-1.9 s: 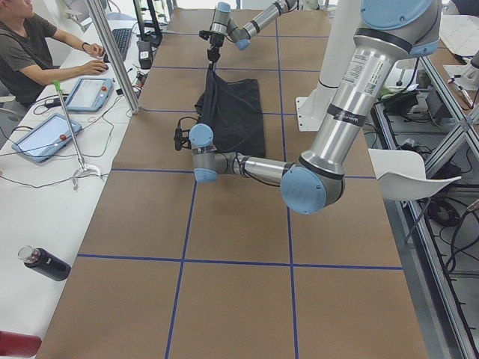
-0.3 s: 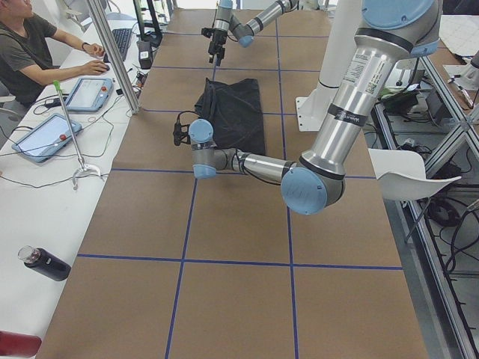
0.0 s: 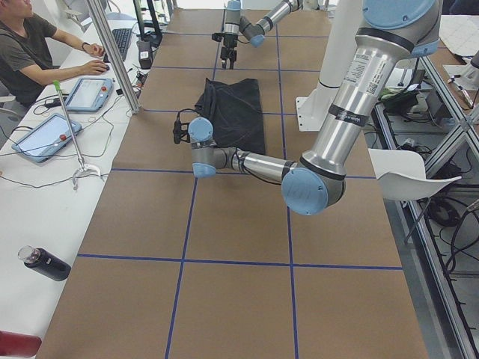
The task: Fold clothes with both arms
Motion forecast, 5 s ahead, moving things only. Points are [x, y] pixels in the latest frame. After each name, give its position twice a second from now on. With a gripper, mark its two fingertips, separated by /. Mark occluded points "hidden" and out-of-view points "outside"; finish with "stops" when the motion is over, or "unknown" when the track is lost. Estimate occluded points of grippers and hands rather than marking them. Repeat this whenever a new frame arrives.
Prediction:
black garment: [233, 116] [233, 116] [233, 116] [233, 116] [233, 115] [238, 113] [244, 112] [250, 114] [254, 115] stops
robot's left gripper: [200, 146]/[201, 127] [200, 145]/[201, 125] [200, 144]/[201, 124] [200, 144]/[201, 125] [199, 144]/[201, 125] [198, 144]/[200, 125] [197, 144]/[198, 124] [197, 145]/[198, 125] [204, 143]/[205, 123] [229, 151]/[228, 132] [238, 156]/[235, 138]
robot's right gripper: [225, 67]/[231, 69] [245, 78]/[252, 76] [251, 81]/[257, 79] [253, 84]/[258, 81] [254, 83]/[256, 81] [258, 75]/[258, 75] [288, 74]/[288, 74] [299, 78]/[303, 77] [270, 70]/[279, 69] [250, 63]/[259, 64] [247, 62]/[256, 64]

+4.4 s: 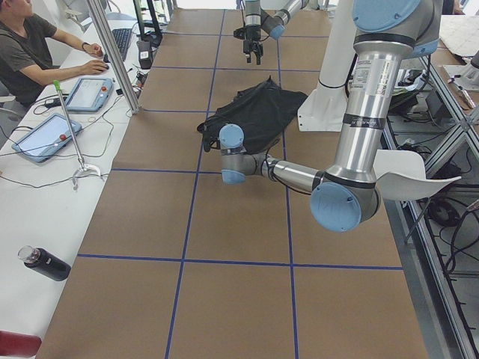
black garment: [254, 115] [254, 115] [254, 115] [254, 115] [254, 115] [254, 115] [249, 113] [242, 111] [227, 114] [220, 116] [218, 118]
robot's left gripper: [227, 149]/[226, 130] [237, 156]/[234, 137] [243, 161]/[240, 143] [247, 161]/[244, 144] [250, 158]/[248, 146] [250, 149]/[250, 148] [245, 140]/[244, 138] [216, 129]/[216, 128] [187, 124]/[187, 123] [170, 124]/[170, 123] [166, 129]/[166, 114]
robot's right gripper: [252, 63]/[261, 64] [247, 62]/[256, 64] [247, 62]/[256, 64] [247, 62]/[256, 64] [247, 62]/[256, 64] [247, 62]/[256, 64] [247, 62]/[255, 64] [246, 62]/[255, 64] [246, 61]/[255, 64] [245, 61]/[254, 63] [242, 61]/[248, 63]

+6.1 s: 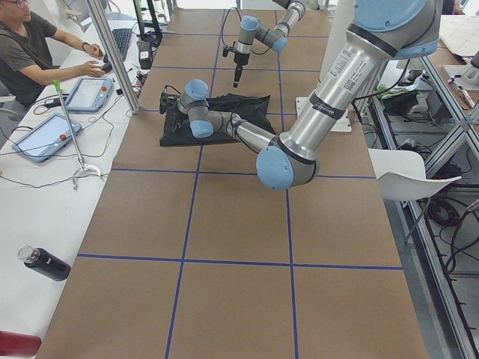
robot's right gripper: [237, 86]/[238, 81] [235, 94]/[234, 86] [233, 99]/[232, 91] [233, 102]/[232, 93] [234, 102]/[233, 94] [234, 101]/[233, 93] [232, 97]/[231, 92] [232, 96]/[231, 93] [231, 95]/[231, 94] [231, 93]/[231, 93] [230, 90]/[230, 89]

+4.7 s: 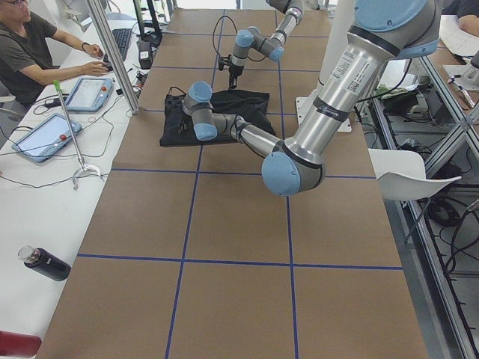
robot's right gripper: [231, 91]/[231, 91] [229, 89]/[229, 88] [227, 87]/[227, 83] [228, 90]/[227, 81] [235, 99]/[234, 89] [239, 103]/[237, 92] [235, 99]/[233, 88] [230, 93]/[228, 82] [225, 89]/[224, 78] [221, 93]/[220, 82] [216, 99]/[215, 88]

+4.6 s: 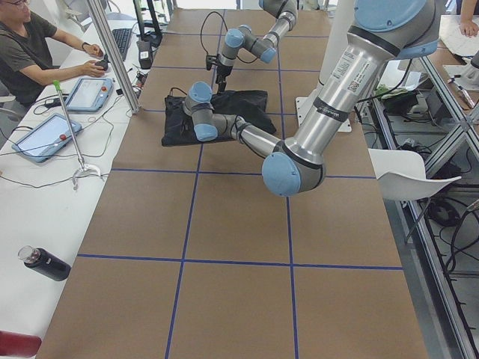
robot's right gripper: [220, 94]/[219, 83] [216, 99]/[215, 88] [212, 105]/[211, 93] [212, 105]/[212, 93] [213, 100]/[212, 89] [211, 95]/[210, 84] [209, 91]/[207, 80] [214, 94]/[212, 84] [218, 97]/[217, 89] [219, 94]/[219, 92] [219, 92]/[219, 92]

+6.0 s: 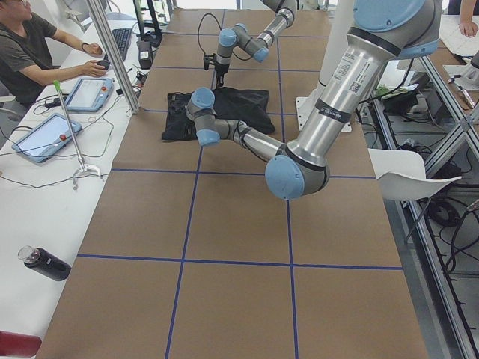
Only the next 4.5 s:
robot's left gripper: [185, 135]/[188, 118] [187, 134]/[189, 116] [191, 128]/[194, 110] [191, 125]/[195, 107] stops
robot's right gripper: [219, 88]/[219, 87] [219, 90]/[218, 81] [218, 87]/[217, 77] [209, 87]/[209, 77] [199, 93]/[198, 83] [197, 96]/[197, 86] [200, 99]/[199, 89] [201, 100]/[201, 89] [199, 95]/[198, 85] [196, 90]/[196, 79]

